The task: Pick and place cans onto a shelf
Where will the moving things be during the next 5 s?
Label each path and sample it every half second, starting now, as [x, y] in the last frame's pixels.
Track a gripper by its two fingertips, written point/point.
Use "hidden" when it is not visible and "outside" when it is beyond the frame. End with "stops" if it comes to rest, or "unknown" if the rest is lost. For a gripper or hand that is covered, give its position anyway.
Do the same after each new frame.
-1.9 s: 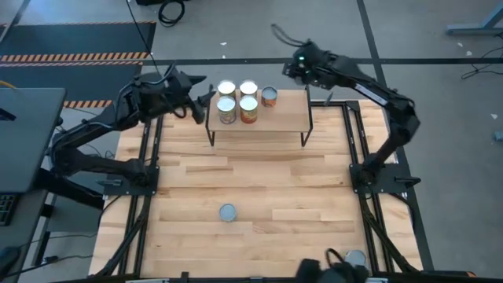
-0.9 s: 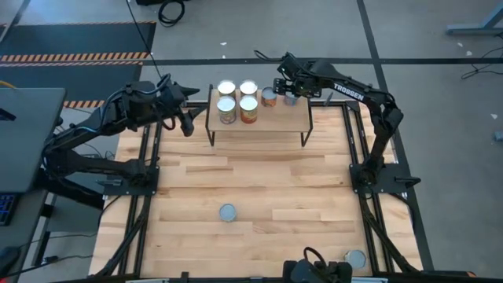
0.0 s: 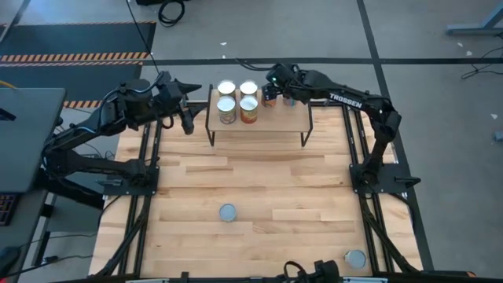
robot's left gripper: [202, 87]/[210, 102] [203, 84]/[211, 99] [206, 80]/[215, 93] [205, 75]/[213, 88] stops
robot's right gripper: [272, 88]/[289, 85] [273, 85]/[289, 82] [267, 90]/[278, 81] [267, 89]/[267, 89] [270, 93]/[270, 93] [271, 91]/[271, 91] [271, 86]/[271, 86] [292, 86]/[292, 86] [293, 96]/[293, 96] [292, 94]/[292, 94] [294, 92]/[294, 92]

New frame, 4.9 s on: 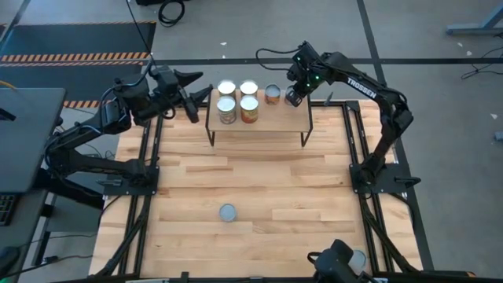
short light blue can: [227, 212] [227, 212] [227, 212] [227, 212] [227, 212] [234, 210] [247, 207] [247, 207] [247, 207] [251, 193] [262, 160]
robot's left gripper: [204, 74]/[213, 87] [208, 86]/[215, 98] [222, 144]/[222, 158] [205, 196]/[205, 210] [214, 203]/[214, 221] [224, 208]/[225, 226] [250, 196]/[252, 212] [244, 190]/[246, 207] [200, 171]/[207, 186] [190, 163]/[198, 177] [189, 156]/[198, 170]
robot's right gripper: [293, 94]/[293, 94] [279, 91]/[279, 91] [263, 178]/[263, 177] [246, 213]/[244, 204] [261, 204]/[263, 182] [271, 208]/[273, 185] [276, 217]/[276, 194] [261, 222]/[259, 199] [240, 212]/[238, 192] [240, 215]/[238, 196] [244, 202]/[242, 187]

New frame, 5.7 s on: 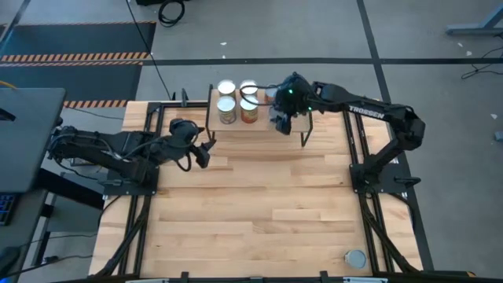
robot's left gripper: [206, 130]/[216, 141] [206, 128]/[216, 139] [205, 128]/[216, 139] [205, 127]/[216, 138] [209, 125]/[219, 137] [216, 145]/[221, 160] [220, 150]/[224, 165] [225, 151]/[230, 165] [223, 154]/[227, 168] [211, 145]/[213, 161] [209, 128]/[213, 142]
robot's right gripper: [270, 122]/[274, 109] [266, 118]/[271, 104] [266, 116]/[272, 100] [269, 111]/[275, 95] [269, 145]/[274, 127] [335, 221]/[340, 202] [353, 266]/[352, 242] [369, 272]/[363, 247] [358, 266]/[352, 244] [325, 240]/[324, 224] [296, 151]/[297, 135]

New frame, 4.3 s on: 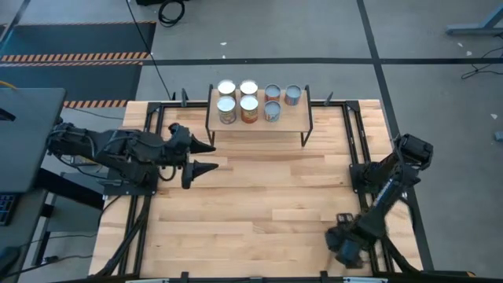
robot's left gripper: [216, 150]/[219, 165] [210, 140]/[212, 154] [205, 119]/[212, 132] [200, 103]/[210, 113] [199, 89]/[209, 99] [197, 84]/[208, 94] [197, 84]/[208, 94] [197, 85]/[209, 94] [198, 85]/[209, 94] [199, 86]/[210, 96] [217, 109]/[217, 111]
robot's right gripper: [347, 255]/[343, 238] [298, 186]/[299, 170] [295, 126]/[298, 112] [291, 125]/[295, 112] [289, 125]/[294, 110] [286, 118]/[291, 103] [289, 115]/[294, 100] [287, 118]/[293, 102] [290, 117]/[296, 101] [291, 113]/[298, 97] [287, 120]/[293, 108]

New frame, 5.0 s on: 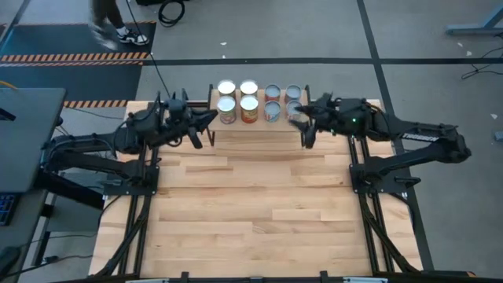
robot's left gripper: [217, 109]/[217, 111] [217, 118]/[217, 118] [219, 125]/[219, 125] [214, 122]/[214, 123] [213, 122]/[214, 122] [213, 122]/[214, 122] [214, 125]/[214, 125] [218, 137]/[218, 138] [211, 148]/[211, 148] [194, 146]/[194, 147] [195, 150]/[195, 150]
robot's right gripper: [287, 120]/[293, 108] [294, 110]/[295, 109] [294, 111]/[294, 111] [294, 114]/[294, 114] [293, 111]/[293, 111] [298, 98]/[298, 98] [298, 137]/[298, 136] [326, 169]/[326, 168] [327, 155]/[327, 155] stops

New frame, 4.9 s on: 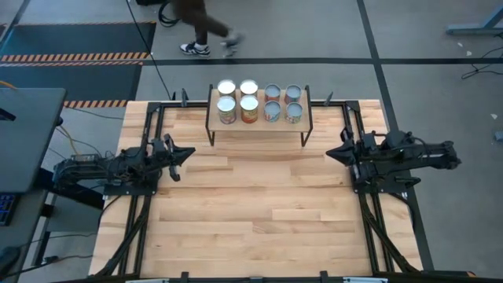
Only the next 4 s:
robot's right gripper: [327, 154]/[327, 153] [317, 164]/[317, 163] stops

